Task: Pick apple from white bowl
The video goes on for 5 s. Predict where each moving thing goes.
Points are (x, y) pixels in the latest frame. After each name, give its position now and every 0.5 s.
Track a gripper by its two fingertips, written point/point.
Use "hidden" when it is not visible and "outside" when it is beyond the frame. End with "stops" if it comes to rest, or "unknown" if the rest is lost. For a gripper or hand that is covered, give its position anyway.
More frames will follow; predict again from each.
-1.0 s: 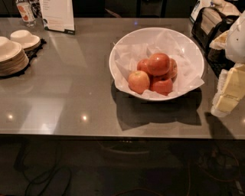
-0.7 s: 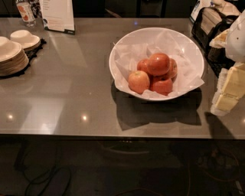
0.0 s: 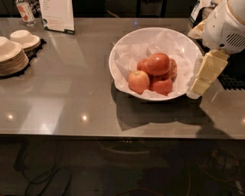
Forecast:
red apple: (158, 64) (158, 64) (158, 64) (158, 64) (158, 64) (158, 64) (158, 64) (158, 64) (157, 65) (157, 63) (162, 50)
robot gripper: (192, 96)/(189, 35) (182, 91)/(180, 33) (171, 85)/(172, 31) (172, 86)/(174, 32) (166, 86)/(170, 36) (156, 85)/(163, 41) (150, 88)/(158, 47) (148, 85)/(156, 52) (148, 79)/(153, 57) (149, 78)/(154, 56) (154, 66)/(158, 43)

